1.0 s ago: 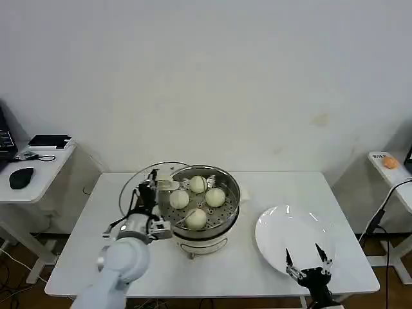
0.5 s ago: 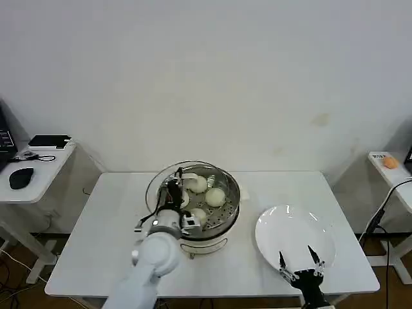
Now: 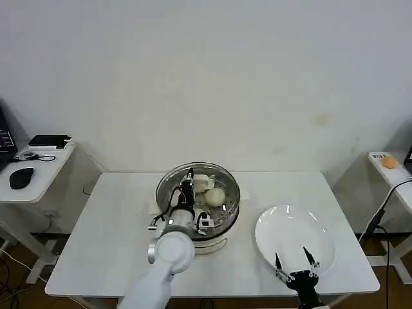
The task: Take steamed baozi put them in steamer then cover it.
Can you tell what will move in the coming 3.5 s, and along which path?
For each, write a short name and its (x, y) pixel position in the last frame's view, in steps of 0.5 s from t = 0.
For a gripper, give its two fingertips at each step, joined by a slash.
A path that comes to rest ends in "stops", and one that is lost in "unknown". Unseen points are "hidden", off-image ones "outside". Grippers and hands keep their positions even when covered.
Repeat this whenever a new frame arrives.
robot's left gripper: (196, 172)/(196, 172) (197, 173)/(197, 173) (199, 176)/(199, 176) (198, 168)/(200, 185) (196, 168)/(199, 186) (185, 173)/(192, 190) (142, 200)/(165, 211) (109, 237)/(134, 239)
robot's right gripper: (278, 250)/(301, 246) (277, 252)/(300, 247) (276, 253)/(299, 248) (274, 253)/(297, 248) (272, 254)/(295, 249) (270, 255)/(293, 250) (264, 257)/(287, 251) (265, 259)/(288, 252)

